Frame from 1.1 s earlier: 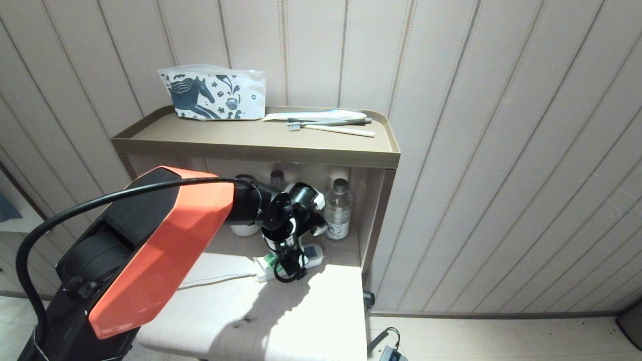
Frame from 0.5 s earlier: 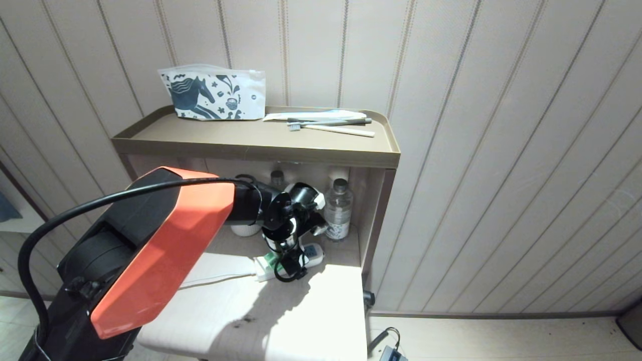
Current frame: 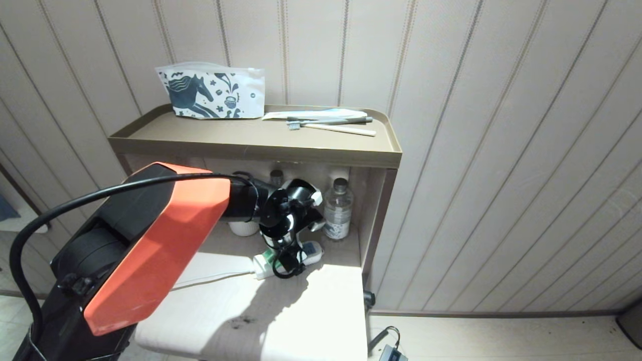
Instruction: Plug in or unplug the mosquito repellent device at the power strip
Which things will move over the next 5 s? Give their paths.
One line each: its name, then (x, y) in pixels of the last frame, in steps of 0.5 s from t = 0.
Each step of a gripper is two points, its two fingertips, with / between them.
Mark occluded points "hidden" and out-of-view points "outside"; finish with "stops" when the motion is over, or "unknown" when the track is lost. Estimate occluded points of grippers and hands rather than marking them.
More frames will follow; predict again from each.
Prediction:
robot's left gripper: (275, 241)/(298, 275) (274, 230)/(300, 264) (264, 231)/(292, 267) (243, 239)/(274, 278) (179, 244)/(211, 268) (101, 236)/(103, 236) (11, 254)/(13, 254) outside outside stops

